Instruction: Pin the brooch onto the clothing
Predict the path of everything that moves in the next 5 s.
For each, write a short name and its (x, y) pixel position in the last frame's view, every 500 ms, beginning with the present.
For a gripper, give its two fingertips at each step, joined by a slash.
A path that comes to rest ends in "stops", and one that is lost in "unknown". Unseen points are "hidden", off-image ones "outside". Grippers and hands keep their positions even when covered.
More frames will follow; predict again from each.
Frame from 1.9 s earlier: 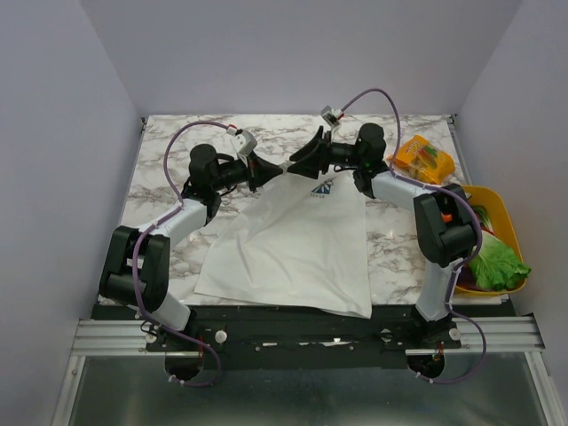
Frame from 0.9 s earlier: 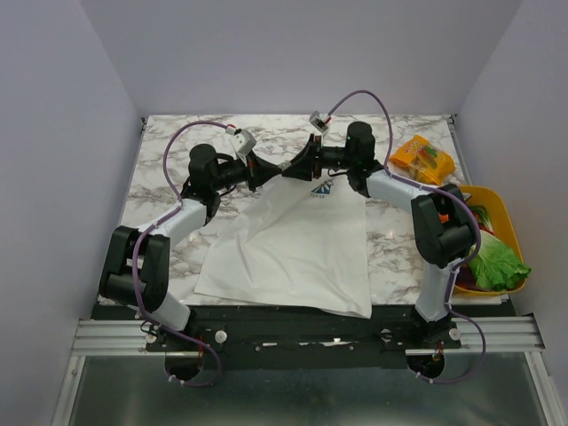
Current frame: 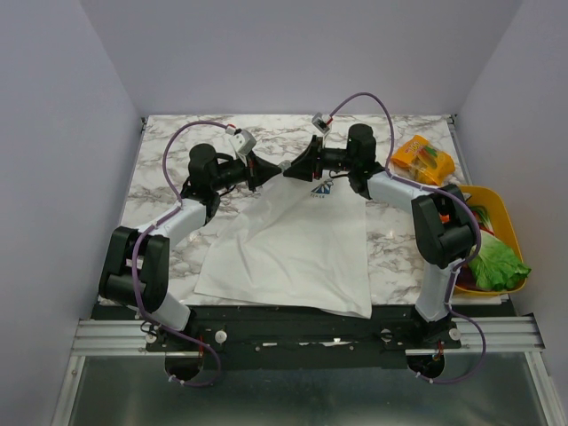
robot's right gripper: (284, 172)/(286, 168) (283, 167)/(284, 164) (284, 176)/(284, 167) (297, 176)/(296, 163) (293, 178)/(291, 168) (291, 180)/(289, 174) (287, 177)/(286, 175) stops

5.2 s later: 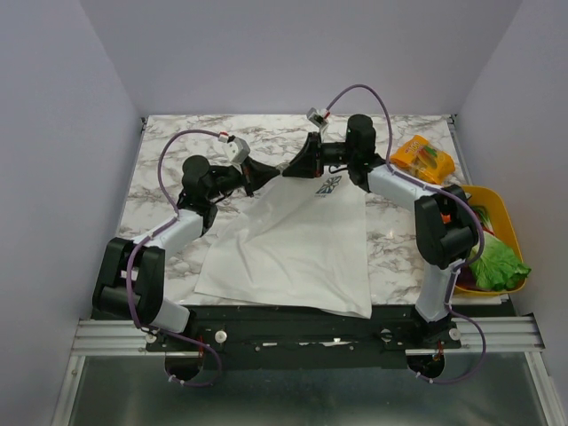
round gold brooch: (283, 168) (285, 166) (287, 164) (288, 163) (288, 160) (284, 164) (282, 166) (281, 165) (278, 162) (263, 153) (252, 146)
robot's left gripper: (280, 170)/(280, 170) (281, 168)/(281, 168) (284, 166)/(284, 166) (285, 167)/(285, 167) (285, 164)/(285, 164) (282, 166)/(282, 166) (280, 170)/(280, 170) (278, 169)/(278, 169) (276, 167)/(276, 167) (268, 166)/(268, 166) (245, 147)/(245, 147)
robot's right gripper: (284, 172)/(284, 171) (284, 171)/(284, 170) (285, 170)/(285, 169) (286, 171)/(286, 170) (286, 166)/(286, 166) (283, 168)/(284, 167) (282, 172)/(283, 171) (281, 170)/(282, 169) (281, 168)/(281, 168) (289, 163)/(294, 156) (299, 159)/(313, 149)

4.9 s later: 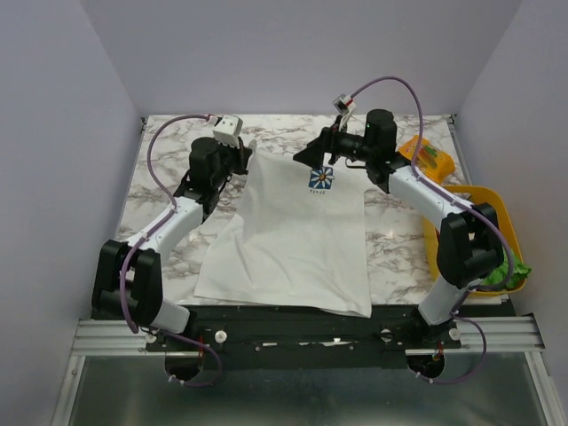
white T-shirt with flower print: (292, 232) (288, 226) (288, 225) (288, 225) (288, 225) (288, 225) (286, 223) (287, 217) (294, 210) stops
round gold brooch: (252, 146) hidden hidden hidden (236, 166) stops
robot's left gripper: (250, 149)/(250, 149) (230, 149)/(230, 149) (231, 163)/(255, 173) (210, 163)/(239, 164) (200, 222)/(227, 212) (195, 244)/(223, 235) (193, 246)/(221, 237) (197, 249)/(223, 239) (211, 261)/(235, 250) (228, 288)/(248, 279) (235, 309)/(255, 301)
robot's right gripper: (295, 156)/(307, 146) (316, 191)/(336, 187) (338, 225)/(362, 225) (347, 235)/(372, 238) (353, 261)/(380, 267) (353, 291)/(377, 295) (354, 300)/(354, 300) (350, 235)/(350, 235) (373, 214)/(373, 214) (366, 215)/(366, 215) (362, 214)/(362, 214)

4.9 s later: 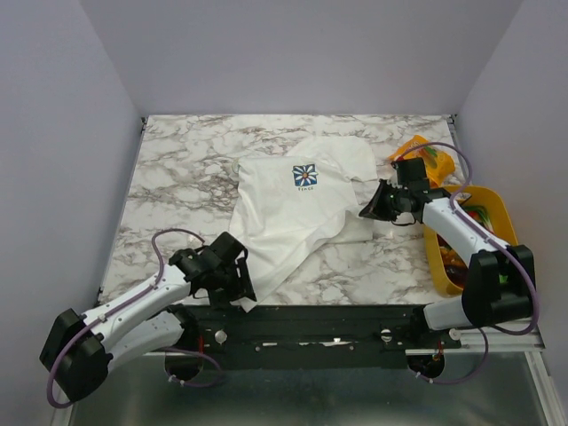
white T-shirt with flower print: (296, 209) (296, 209) (300, 202) (298, 183) (302, 206) (291, 213) (285, 111) (281, 118) (277, 166) (276, 186) (277, 196)
round gold brooch: (236, 166) (236, 166) (236, 166) hidden hidden hidden hidden hidden (241, 151) (241, 152) (242, 159)
robot's left gripper: (235, 308)/(255, 300) (244, 308)/(258, 301) (253, 287)/(253, 287) (237, 178)/(237, 178) (201, 148)/(201, 148) (205, 95)/(205, 95) (177, 39)/(177, 39) (171, 84)/(171, 84) (201, 236)/(201, 236) (200, 253)/(200, 253) (197, 272)/(197, 272)
robot's right gripper: (363, 214)/(363, 214) (361, 214)/(361, 214) (360, 215)/(360, 215) (373, 171)/(373, 171) (410, 168)/(410, 168) (373, 101)/(373, 101) (382, 25)/(382, 25) (393, 64)/(393, 64) (365, 236)/(365, 236) (368, 256)/(368, 256) (370, 270)/(370, 270)

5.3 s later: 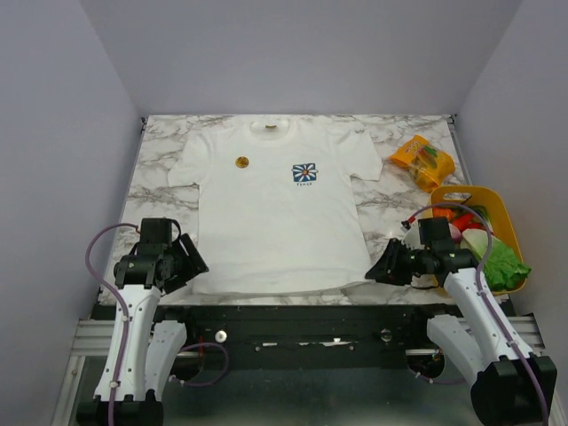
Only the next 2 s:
robot's left gripper: (186, 281)/(207, 268) (182, 276)/(208, 260) (181, 257)/(207, 241) (203, 208)/(224, 193) (220, 167)/(249, 158)
robot's right gripper: (366, 274)/(373, 278) (361, 259)/(380, 268) (359, 246)/(379, 255) (361, 192)/(379, 199) (368, 173)/(388, 176)

